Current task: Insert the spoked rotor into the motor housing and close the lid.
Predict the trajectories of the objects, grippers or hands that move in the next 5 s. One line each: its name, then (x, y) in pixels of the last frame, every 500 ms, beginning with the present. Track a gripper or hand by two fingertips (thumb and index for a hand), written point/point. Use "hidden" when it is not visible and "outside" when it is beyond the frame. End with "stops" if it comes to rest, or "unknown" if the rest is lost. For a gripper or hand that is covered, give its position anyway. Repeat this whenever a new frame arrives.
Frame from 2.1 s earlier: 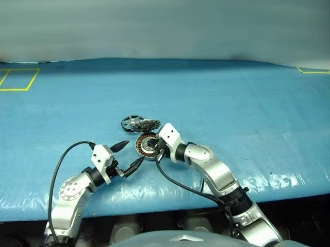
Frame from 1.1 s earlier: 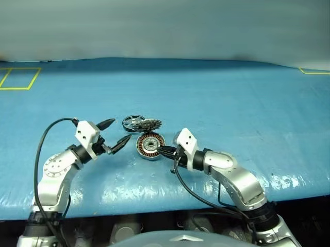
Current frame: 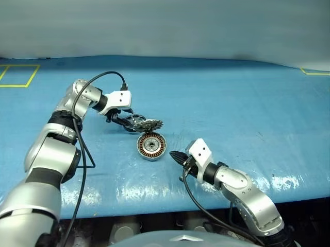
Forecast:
spoked rotor: (134, 123) (133, 124) (132, 125) (129, 131) (122, 149) (139, 147) (144, 144) (149, 141) (152, 141) (155, 142) (155, 143)
left gripper: (133, 113)/(131, 125) (135, 116)/(131, 127) (136, 119)/(132, 128) (130, 125)/(129, 133) (120, 143)/(120, 152) (135, 143)/(139, 152) (140, 139)/(144, 149) (145, 136)/(148, 146) (147, 135)/(151, 146) stops
right gripper: (169, 153)/(170, 152) (170, 154)/(171, 152) (171, 153)/(172, 151) (170, 151)/(171, 149) (169, 148)/(170, 146) (168, 149)/(169, 147) (167, 149)/(168, 148) (166, 150)/(167, 149) (166, 150)/(167, 149) (166, 150)/(167, 149) (163, 148)/(164, 146)

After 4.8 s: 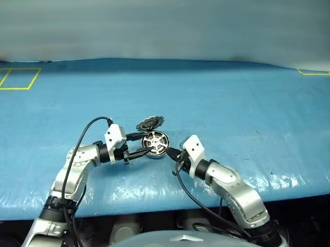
round silver motor lid: (150, 123) (150, 124) (150, 125) (149, 126) (149, 126) (149, 128) (151, 138) (152, 145) (152, 141) (151, 131) (151, 122)
left gripper: (147, 135)/(153, 148) (142, 137)/(148, 149) (137, 140)/(144, 151) (134, 140)/(142, 150) (131, 136)/(139, 146) (126, 140)/(135, 148) (124, 142)/(133, 150) (126, 143)/(135, 152) (128, 144)/(136, 153) stops
right gripper: (164, 149)/(166, 148) (160, 145)/(162, 144) (156, 142)/(157, 140) (158, 134)/(159, 132) (169, 118)/(171, 117) (158, 116)/(160, 114) (149, 134)/(151, 132) (151, 147)/(152, 145) (156, 145)/(158, 143) (165, 145)/(166, 144) (174, 146)/(175, 144)
human hand: outside outside outside outside outside outside outside (285, 153)/(279, 154) (215, 111)/(212, 115) (185, 111)/(179, 114) (155, 111)/(146, 114)

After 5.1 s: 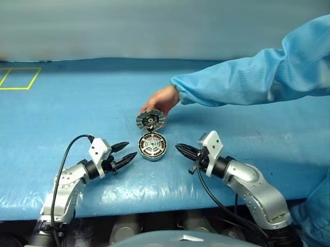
round silver motor lid: (151, 120) (149, 119) (149, 119) (149, 119) (151, 134) (152, 139) (153, 142) (154, 146) stops
right gripper: (175, 146)/(177, 144) (174, 144)/(176, 142) (167, 116)/(169, 114) (146, 97)/(147, 95) (149, 127)/(151, 125) (148, 135)/(153, 128) (148, 142)/(156, 129) (147, 149)/(160, 130) (146, 151)/(156, 134) (145, 151)/(153, 135) (145, 151)/(153, 135)
human hand: (148, 111)/(139, 114) (173, 114)/(172, 120) outside outside outside outside outside outside outside outside outside

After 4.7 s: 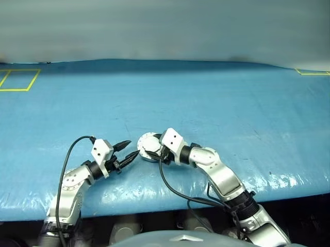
left gripper: (131, 141)/(140, 150) (133, 141)/(141, 152) (136, 141)/(143, 152) (140, 138)/(147, 149) (140, 139)/(147, 149) (140, 140)/(148, 150) (144, 143)/(147, 147) (145, 147)/(146, 149) stops
right gripper: (145, 151)/(153, 135) (144, 150)/(153, 135) (145, 150)/(154, 135) (147, 150)/(157, 135) (147, 150)/(157, 135) (148, 150)/(159, 134) (147, 151)/(158, 134) (146, 152)/(158, 134) (148, 147)/(162, 130) (158, 143)/(168, 136) (164, 150)/(166, 154)

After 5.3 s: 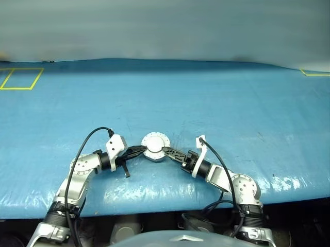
round motor housing: (156, 148) (154, 146) (148, 138) (142, 131) (138, 131) (136, 132) (136, 133) (124, 127) (109, 120) (104, 123) (103, 123)
round silver motor lid: (156, 146) (154, 144) (147, 137) (141, 129) (137, 129) (135, 131) (136, 132) (124, 126) (109, 119) (104, 120) (103, 120)
left gripper: (146, 147)/(147, 148) (144, 146)/(145, 148) (136, 140)/(135, 139) (128, 133)/(125, 131) (128, 131)/(125, 132) (133, 128)/(131, 133) (136, 128)/(134, 133) (124, 122)/(122, 128) (109, 114)/(107, 122) (83, 116)/(81, 123) (110, 116)/(122, 121)
right gripper: (162, 148)/(165, 153) (162, 148)/(164, 152) (157, 140)/(160, 145) (153, 132)/(156, 137) (149, 131)/(153, 137) (147, 133)/(151, 138) (147, 132)/(152, 138) (147, 130)/(152, 136) (147, 128)/(152, 134) (144, 131)/(149, 136) (157, 129)/(167, 130)

